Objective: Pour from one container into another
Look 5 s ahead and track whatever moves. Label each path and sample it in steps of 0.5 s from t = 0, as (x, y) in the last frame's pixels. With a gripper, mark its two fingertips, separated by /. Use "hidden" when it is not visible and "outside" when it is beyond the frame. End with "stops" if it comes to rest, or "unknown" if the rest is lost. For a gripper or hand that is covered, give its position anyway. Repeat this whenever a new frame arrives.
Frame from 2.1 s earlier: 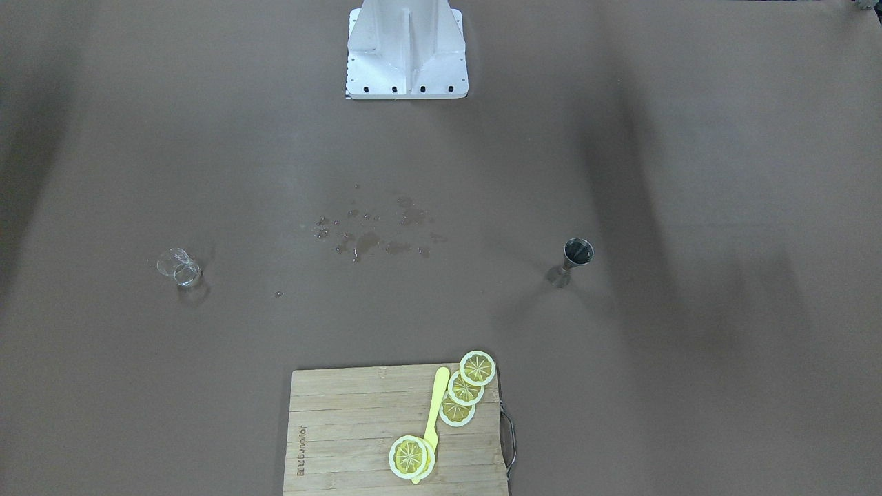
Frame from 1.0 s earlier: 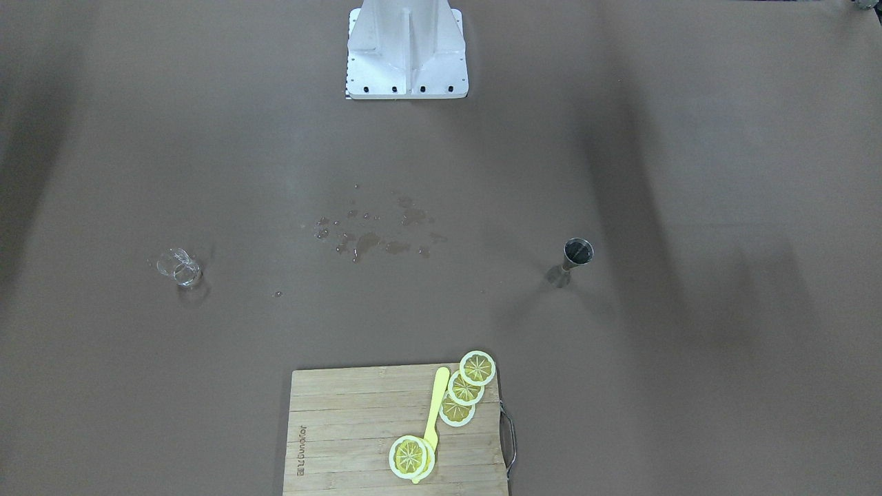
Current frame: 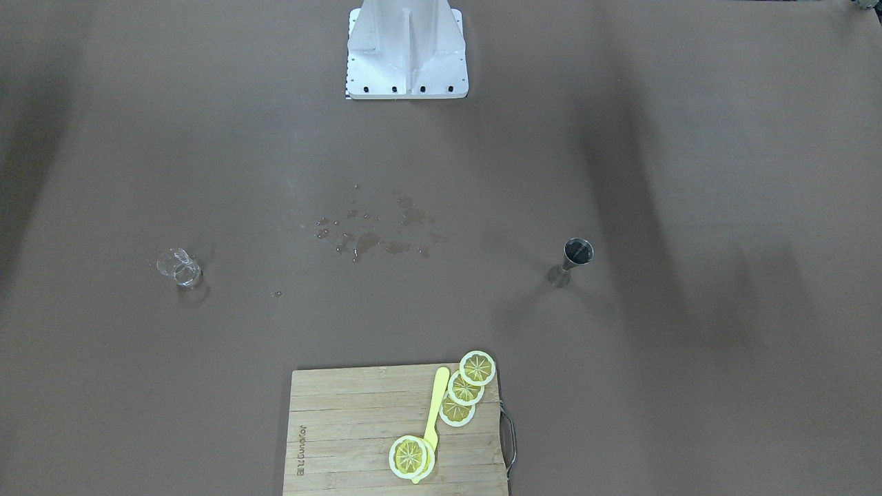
robot's left gripper: outside outside outside outside outside/(871, 145) (795, 153)/(747, 163) (698, 149)/(649, 155) (638, 140)/(591, 143) (624, 166)/(575, 166) (615, 201)/(561, 202) (583, 216)/(533, 216)
robot's right gripper: outside outside outside outside (3, 235)/outside (45, 216)/outside (95, 172)/(54, 212) (138, 157)/(114, 201) (138, 164)/(120, 209) (119, 207)/(99, 254) (120, 234)/(97, 280)

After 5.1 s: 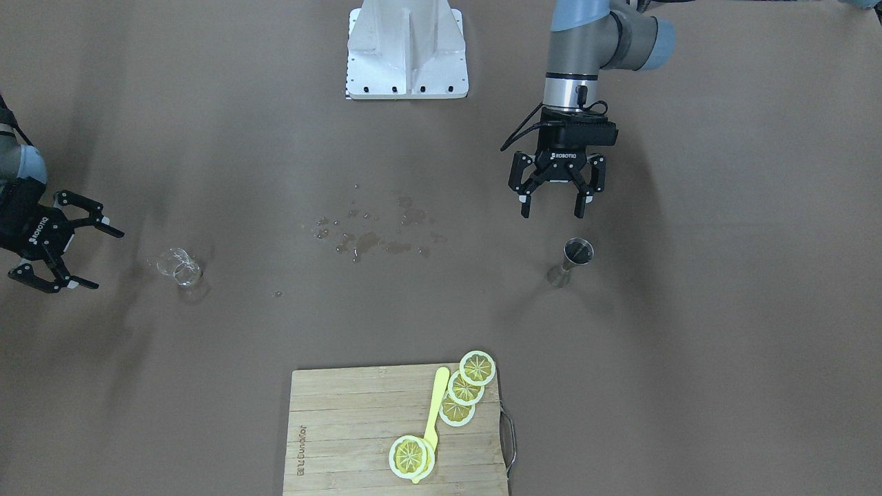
robot's left gripper: (577, 218)/(528, 218) (572, 223)/(524, 224) (579, 217)/(535, 221) (594, 224)/(549, 229) (592, 232)/(547, 239) (587, 238)/(543, 245) (588, 241)/(543, 249) (594, 248)/(549, 258) (596, 256)/(551, 266) (604, 261)/(560, 271) (597, 265)/(554, 276)
robot's right gripper: (121, 237)/(97, 284) (124, 243)/(101, 288) (127, 250)/(104, 296) (134, 253)/(114, 298) (152, 244)/(138, 288) (162, 251)/(147, 295) (172, 257)/(158, 301) (178, 256)/(165, 300) (184, 255)/(170, 298) (188, 256)/(176, 296) (191, 259)/(181, 293)

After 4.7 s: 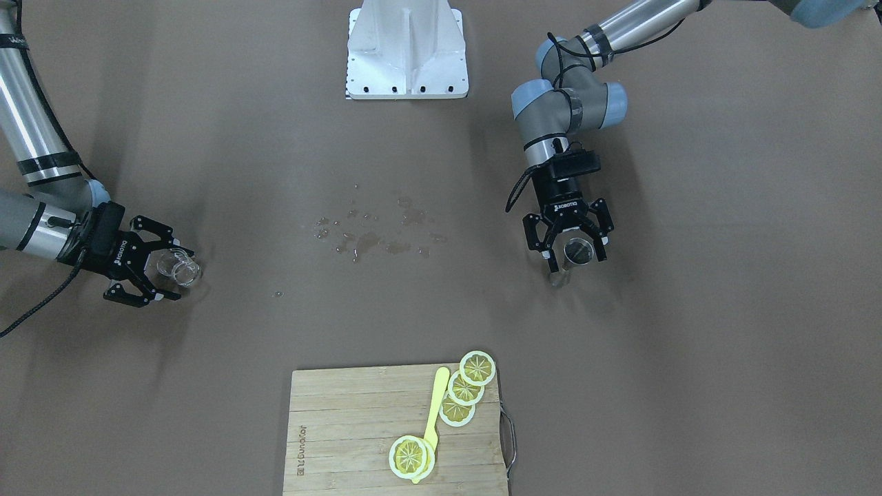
clear glass measuring cup: (179, 267) (178, 268) (176, 269) (171, 269) (166, 270) (148, 266) (128, 261) (120, 262) (116, 260) (118, 259) (126, 260)
robot's left gripper: (602, 262)/(558, 273) (595, 266)/(553, 277) (588, 263)/(547, 273) (586, 264)/(551, 273) (589, 267)/(555, 275) (588, 271)/(563, 278) (588, 273)/(563, 279) (587, 274)/(564, 280) (583, 277)/(571, 280) (592, 276)/(581, 279) (605, 278)/(594, 281)
robot's right gripper: (190, 256)/(178, 295) (192, 260)/(181, 292) (191, 264)/(183, 287) (188, 262)/(179, 286) (186, 264)/(174, 290) (173, 262)/(158, 290) (155, 259)/(138, 288) (147, 260)/(130, 289) (137, 261)/(119, 291) (146, 255)/(128, 285) (151, 257)/(132, 287)

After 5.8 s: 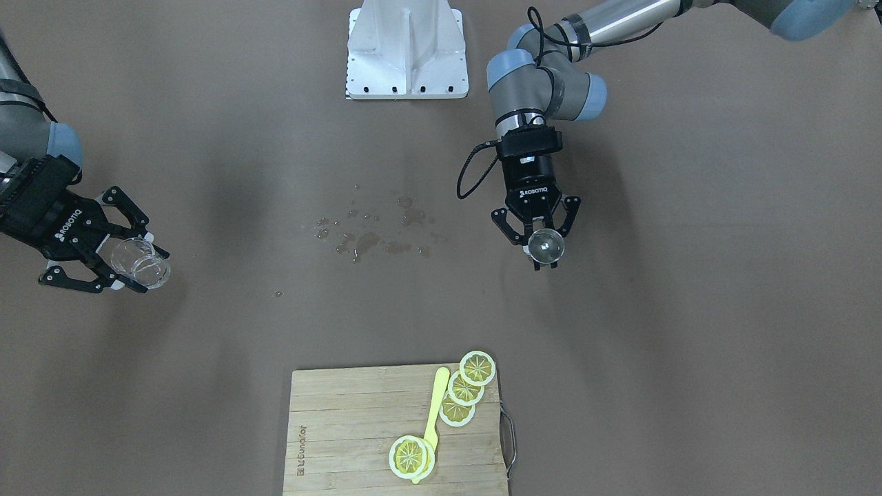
clear glass measuring cup: (139, 262) (154, 243) (168, 225) (185, 197) (205, 160) (228, 136) (253, 121) (261, 120) (268, 120) (272, 118) (273, 114)
metal jigger: (543, 247) (489, 229) (434, 211) (397, 194) (374, 179) (360, 169) (352, 163) (345, 157) (339, 151) stops
robot's left gripper: (554, 270)/(540, 272) (491, 255)/(478, 254) (434, 234)/(422, 229) (383, 217)/(373, 210) (365, 202)/(355, 195) (359, 193)/(350, 185) (350, 189)/(341, 181) (337, 177)/(328, 169) (332, 173)/(324, 165) stops
robot's right gripper: (166, 261)/(147, 290) (181, 252)/(165, 281) (195, 232)/(179, 261) (202, 198)/(186, 227) (226, 161)/(212, 188) (239, 139)/(229, 164) (257, 131)/(248, 154) (268, 132)/(259, 154) stops

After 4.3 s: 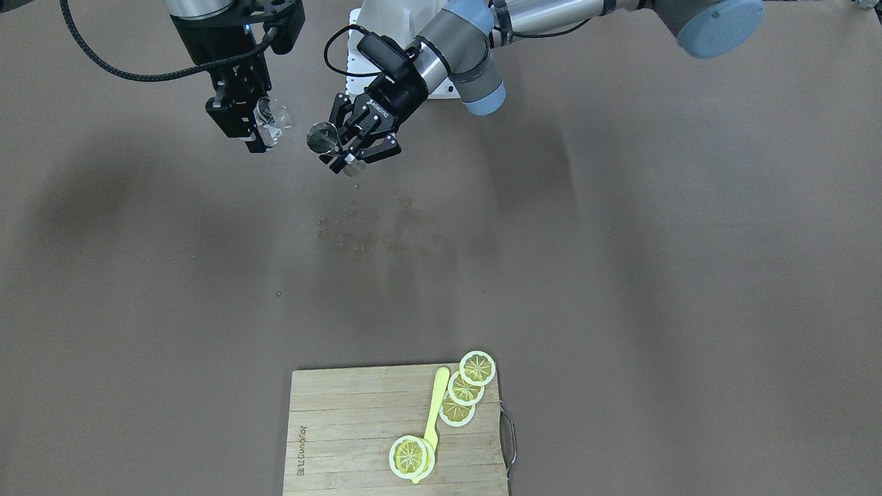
clear glass measuring cup: (271, 120) (273, 115) (274, 111) (275, 104) (282, 105) (290, 109) (285, 106) stops
robot's right gripper: (269, 135)/(260, 156) (272, 133)/(264, 154) (269, 126)/(261, 147) (267, 116)/(261, 136) (265, 114)/(260, 135) (280, 121)/(277, 142) (277, 117)/(275, 139) (269, 112)/(268, 135) (277, 116)/(277, 140) (268, 114)/(270, 138) (265, 114)/(267, 138)

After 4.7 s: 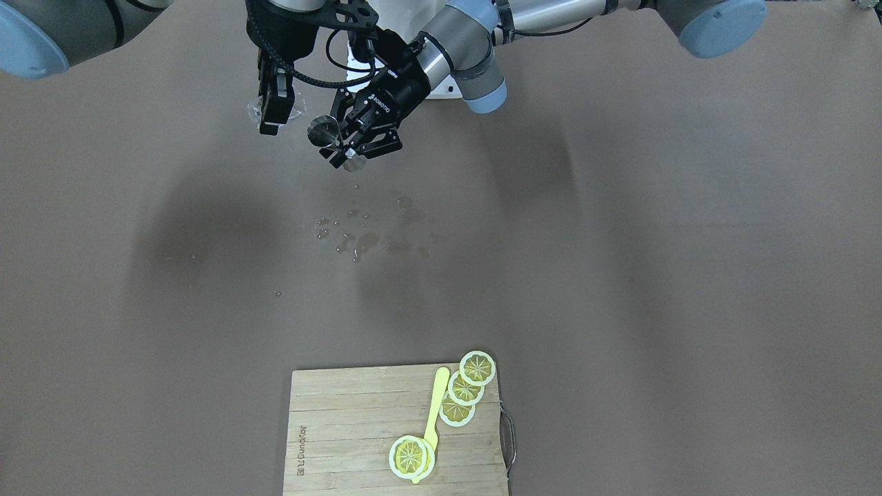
clear glass measuring cup: (277, 106) (283, 110) (289, 114) (288, 114) (287, 113) (281, 111) (265, 104) (248, 97) (224, 104) (181, 146) (138, 188)
metal jigger: (335, 142) (335, 141) (335, 141) (335, 141) (335, 141) (335, 140) (335, 140) (336, 139) (353, 148) (413, 181) (474, 214)
robot's left gripper: (331, 166)/(323, 158) (331, 165)/(323, 157) (331, 165)/(323, 157) (331, 164)/(323, 156) (331, 164)/(323, 156) (331, 164)/(323, 156) (331, 164)/(323, 156) (331, 164)/(323, 156) (331, 164)/(323, 156) (347, 173)/(338, 165) (440, 228)/(427, 221)
robot's right gripper: (265, 113)/(268, 138) (265, 114)/(268, 139) (280, 117)/(283, 143) (281, 117)/(285, 142) (278, 117)/(282, 143) (276, 116)/(280, 141) (275, 110)/(279, 136) (249, 96)/(251, 121) (210, 109)/(207, 136) (168, 140)/(162, 169) (140, 190)/(131, 220)

